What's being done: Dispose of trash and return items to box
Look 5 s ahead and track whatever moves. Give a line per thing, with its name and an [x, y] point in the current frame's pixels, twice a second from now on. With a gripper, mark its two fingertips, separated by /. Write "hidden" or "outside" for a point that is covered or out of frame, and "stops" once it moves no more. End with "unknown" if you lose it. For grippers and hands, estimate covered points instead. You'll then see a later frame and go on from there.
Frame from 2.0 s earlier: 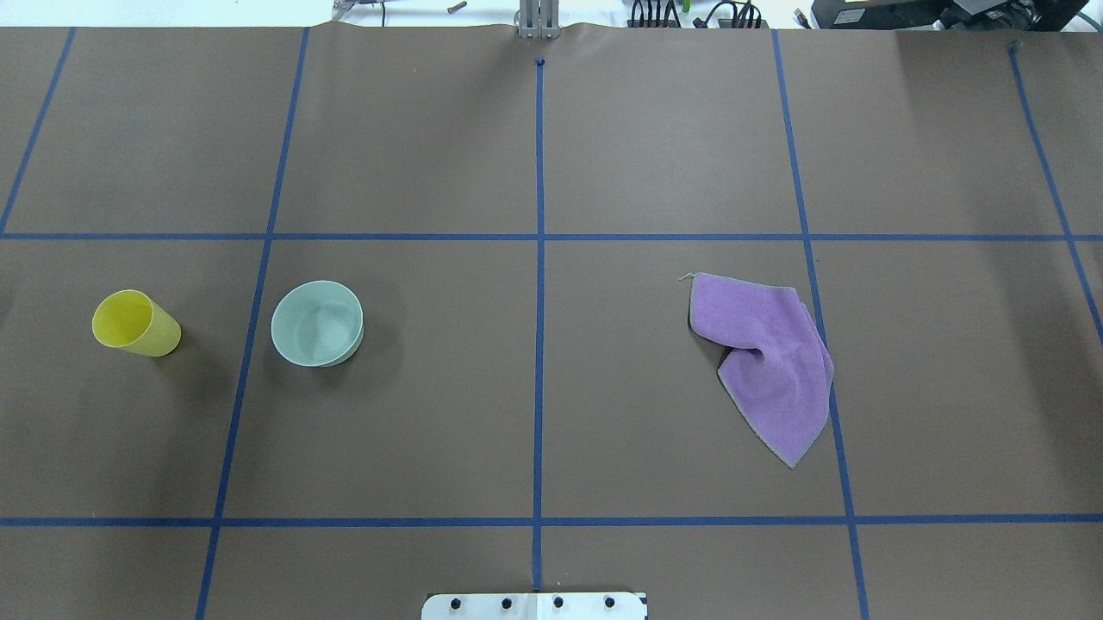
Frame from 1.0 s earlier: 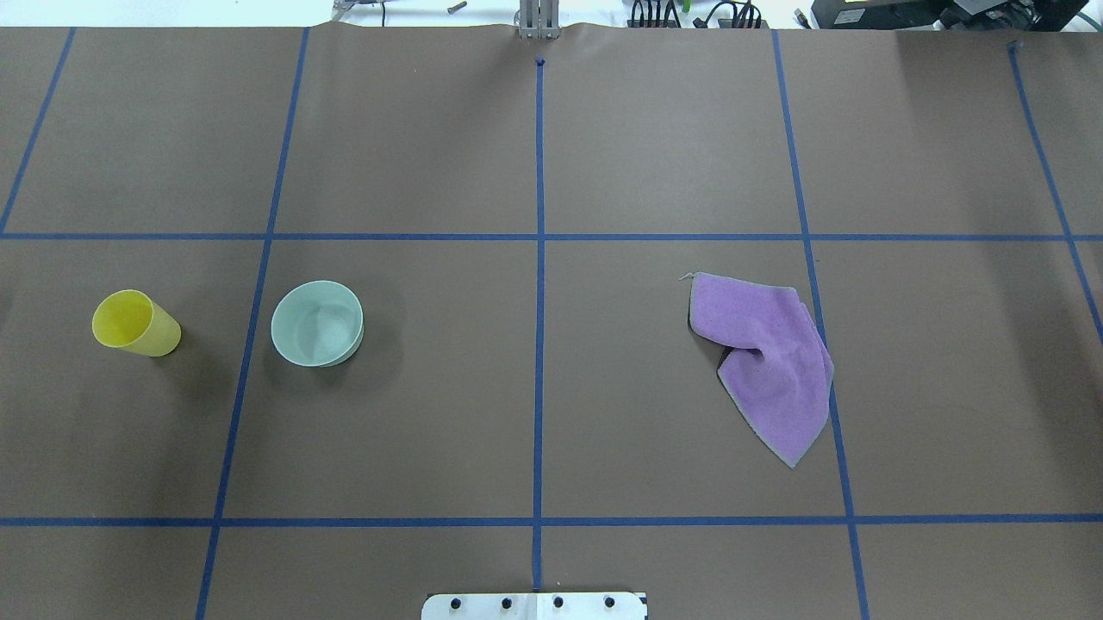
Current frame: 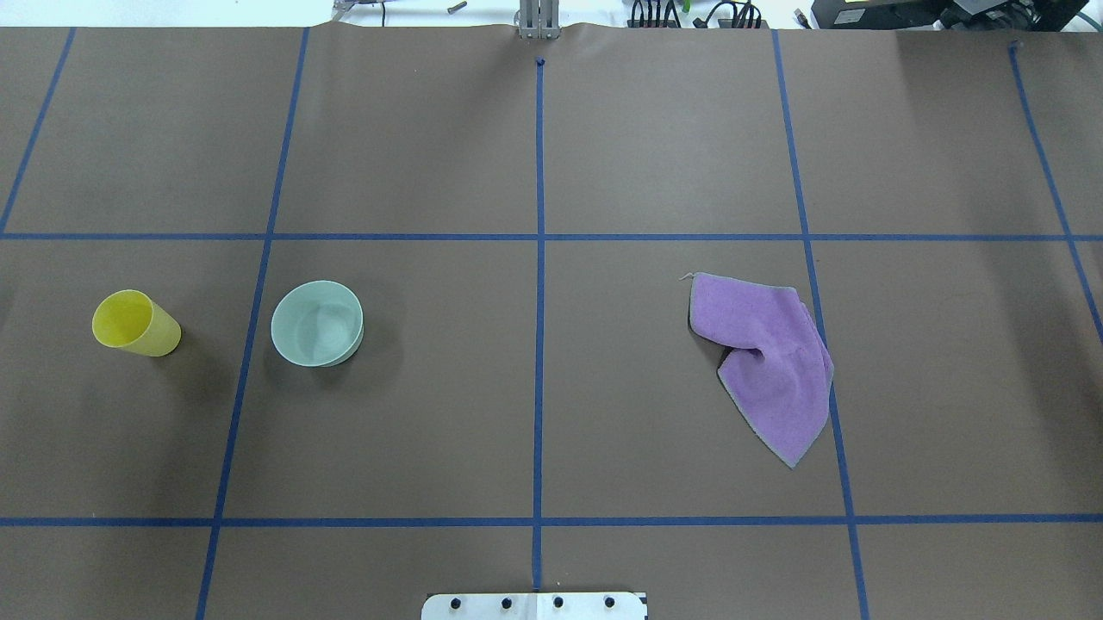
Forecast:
yellow cup: [136, 324] [136, 324] [136, 324] [136, 324] [136, 324] [138, 325] [139, 325] [96, 300] hidden hidden hidden
robot's left gripper: outside outside outside outside/[35, 254] [55, 323]/[116, 318] [77, 330]/[127, 327] [112, 331]/[117, 331] [86, 310]/[88, 310] outside outside outside
robot's right gripper: outside outside outside outside outside outside outside outside [1075, 206]/outside [974, 230]/[1046, 237] [911, 266]/[979, 271]

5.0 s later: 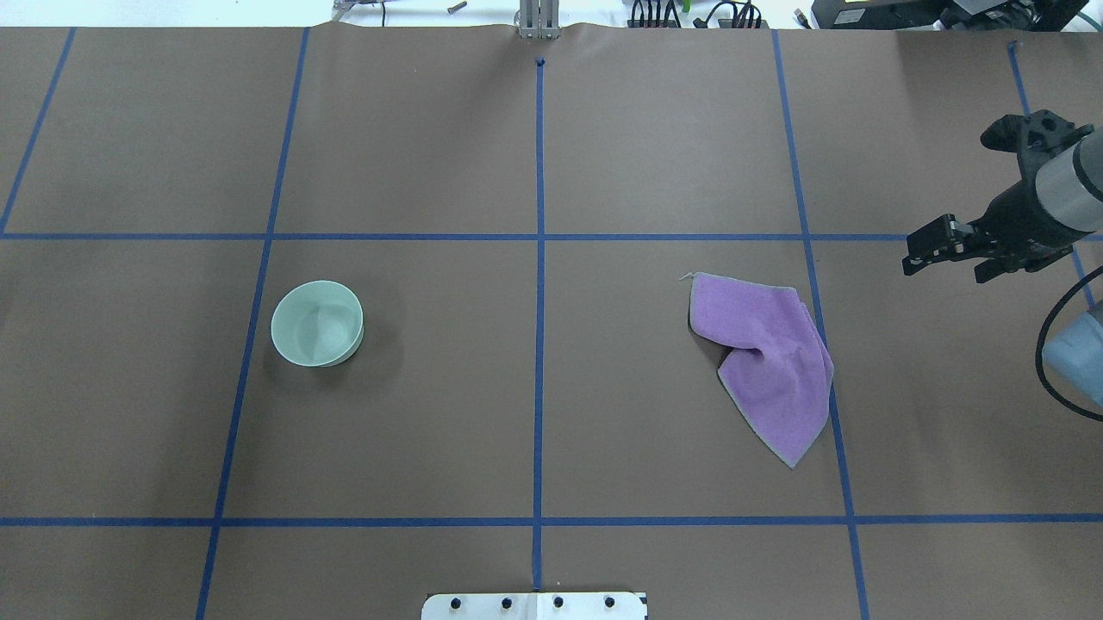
purple cloth: [769, 358] [769, 358] [769, 358] [769, 358] [769, 358] [769, 358] [769, 358] [769, 345] [818, 295] [933, 241] [1032, 211]
robot's left gripper: outside outside outside outside outside outside outside outside outside [138, 295]/[200, 279] [234, 332]/[294, 317]
robot's right gripper: [913, 263]/[982, 269] [897, 277]/[965, 282] [875, 288]/[942, 290] [857, 298]/[924, 298] [800, 320]/[864, 316] [763, 355]/[825, 347] [754, 361]/[785, 357] [777, 337]/[778, 337] [847, 271]/[849, 271] [978, 214]/[980, 214] outside

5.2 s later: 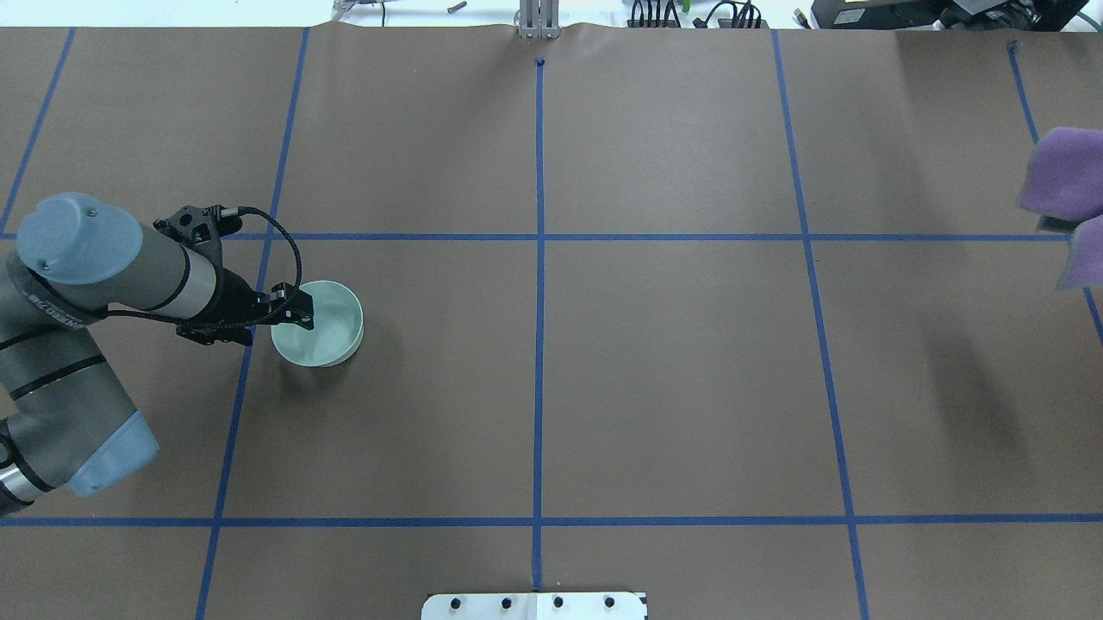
pale green bowl: [317, 324] [324, 324] [333, 324] [257, 247] [119, 200] [3, 195] hidden hidden hidden hidden hidden
purple cloth: [1074, 201] [1096, 186] hidden hidden hidden hidden hidden hidden hidden hidden hidden
robot's left gripper: [253, 337]/[309, 324] [286, 337]/[303, 333] [296, 336]/[297, 336] [224, 263]/[225, 262] [67, 206]/[69, 205] outside outside outside outside outside outside

